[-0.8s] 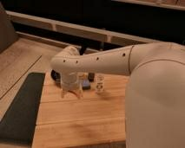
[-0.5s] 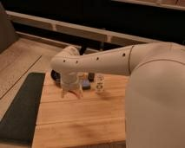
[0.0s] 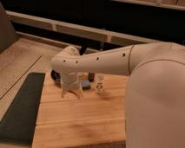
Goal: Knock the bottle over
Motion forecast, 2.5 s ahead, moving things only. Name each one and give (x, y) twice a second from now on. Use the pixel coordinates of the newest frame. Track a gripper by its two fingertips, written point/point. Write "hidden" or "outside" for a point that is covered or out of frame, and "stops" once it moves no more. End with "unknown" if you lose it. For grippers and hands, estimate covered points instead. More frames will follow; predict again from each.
robot's right gripper: (64, 98)/(82, 96) (64, 98)/(82, 96) (64, 98)/(82, 96) (73, 93)/(89, 92) (82, 91)/(98, 92) (88, 88)/(103, 86)

